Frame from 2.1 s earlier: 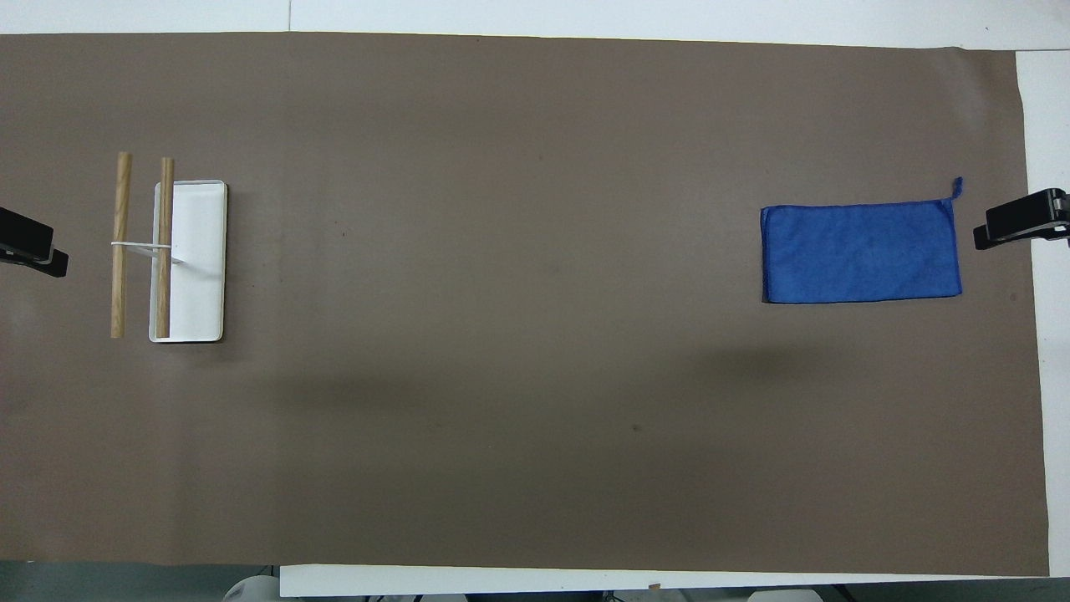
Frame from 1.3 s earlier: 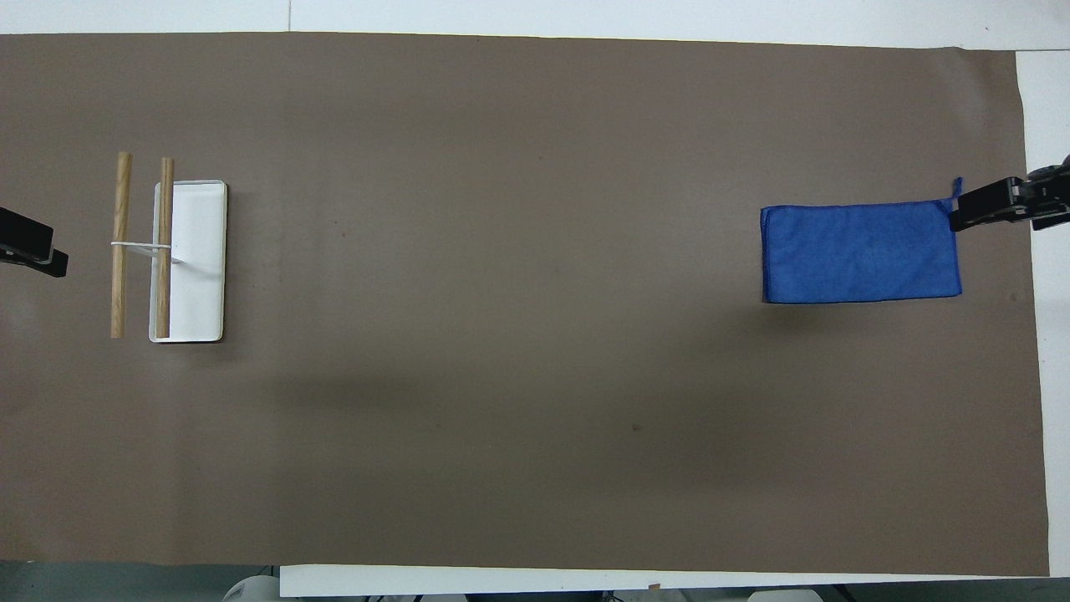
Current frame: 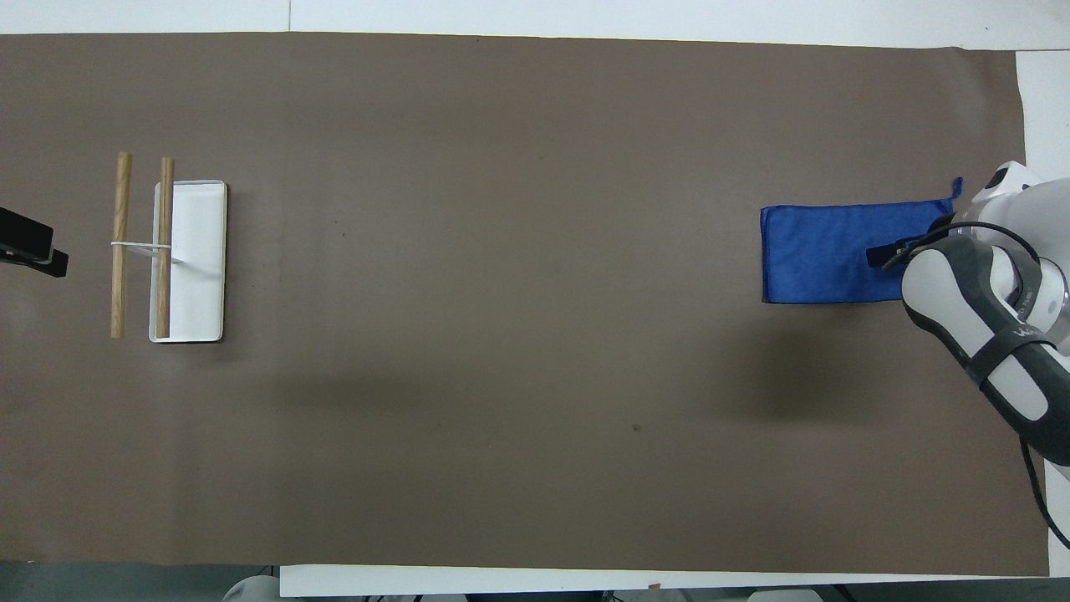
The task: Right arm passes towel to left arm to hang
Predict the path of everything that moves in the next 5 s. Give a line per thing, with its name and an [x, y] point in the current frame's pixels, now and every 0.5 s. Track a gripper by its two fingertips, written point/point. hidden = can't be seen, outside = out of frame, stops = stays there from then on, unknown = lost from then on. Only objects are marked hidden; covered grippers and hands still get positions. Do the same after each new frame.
blue towel: [861, 251] [861, 251] [854, 254] [839, 258] [761, 264] [585, 264] [441, 261] [358, 261] [334, 261] stops
robot's left gripper: [55, 262]/outside [55, 262]/outside [55, 262]/outside [55, 262]/outside [55, 262]/outside [80, 262]/outside [201, 225]/[167, 296] [264, 218]/[268, 294] [288, 225]/[298, 300] [307, 247]/[313, 286] [318, 269]/[318, 270]
robot's right gripper: [926, 244]/[869, 255] [920, 252]/[867, 262] [909, 254]/[876, 260] [877, 259]/[873, 259] [802, 253]/[798, 252] [608, 247]/[605, 244] [460, 234]/[459, 230] [371, 239]/[370, 234] stops

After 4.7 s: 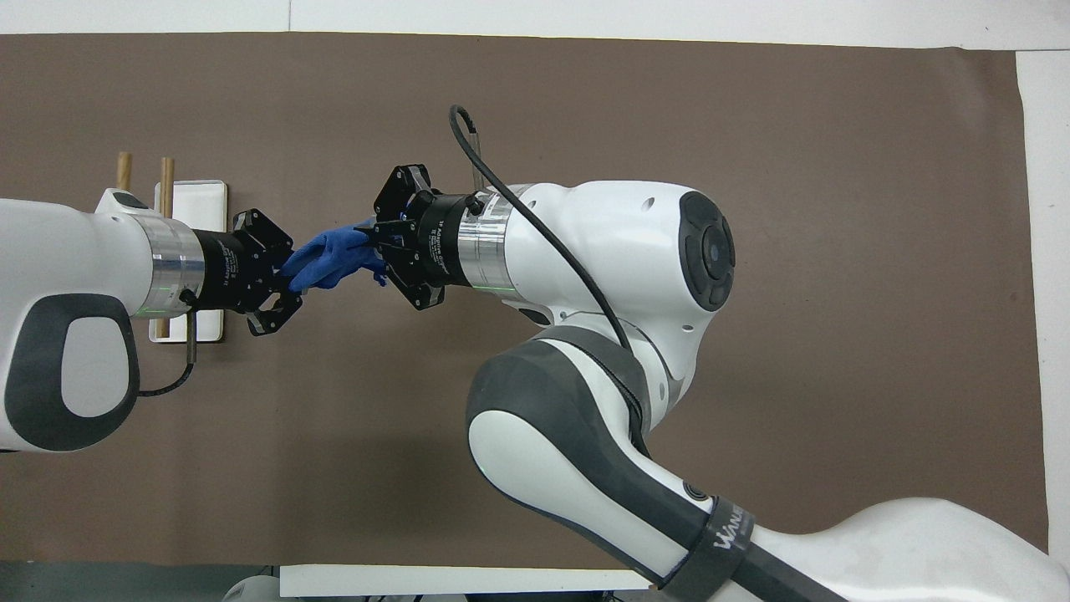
blue towel: [334, 259] [337, 258] [358, 273] [343, 267] [308, 255] [250, 238] [194, 208] [170, 199] [147, 182] [132, 173] [126, 179]
robot's left gripper: [315, 261]/[317, 278] [318, 268]/[318, 270] [316, 260]/[316, 262] [304, 241]/[304, 243] [259, 225]/[259, 227] [194, 198]/[194, 199] [144, 152]/[143, 154] [101, 141]/[101, 142] [64, 107]/[64, 109] [40, 96]/[38, 101] [14, 108]/[14, 109]
robot's right gripper: [367, 237]/[366, 232] [366, 237]/[366, 233] [372, 254]/[365, 212] [487, 262]/[444, 199] [757, 246]/[688, 230] [956, 234]/[877, 226] outside/[996, 192] outside/[1016, 203] outside/[1006, 209] stops

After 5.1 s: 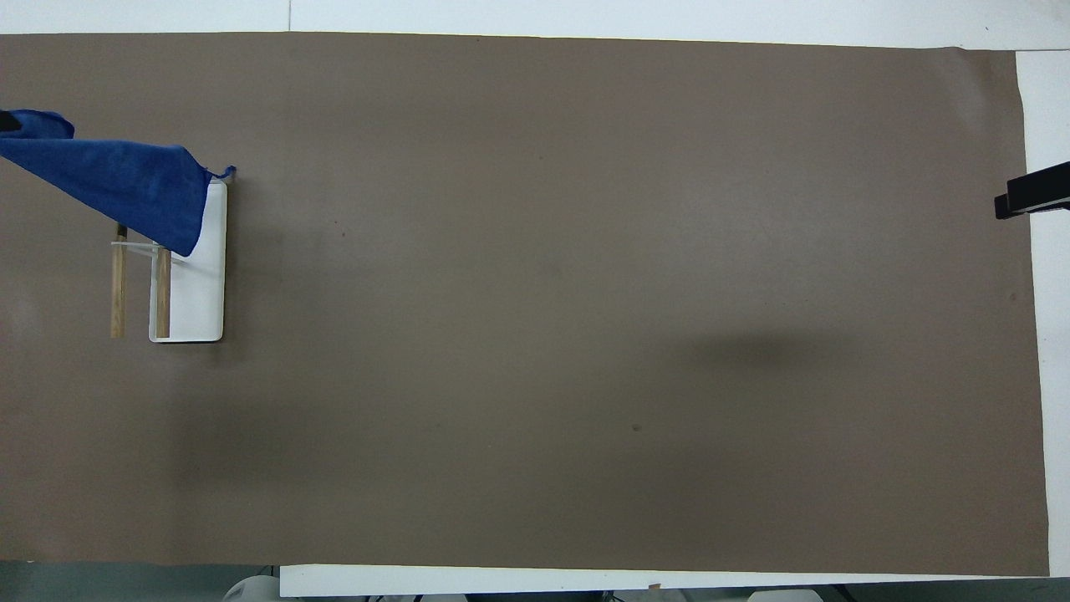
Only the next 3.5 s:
blue towel: [125, 182] [121, 190] [128, 205] [132, 209] [157, 211] stops
robot's left gripper: [9, 116]/[8, 117] outside [4, 186]/[4, 187] [7, 206]/[3, 209] [8, 195]/outside [20, 233]/outside [71, 268]/outside [65, 272]/outside

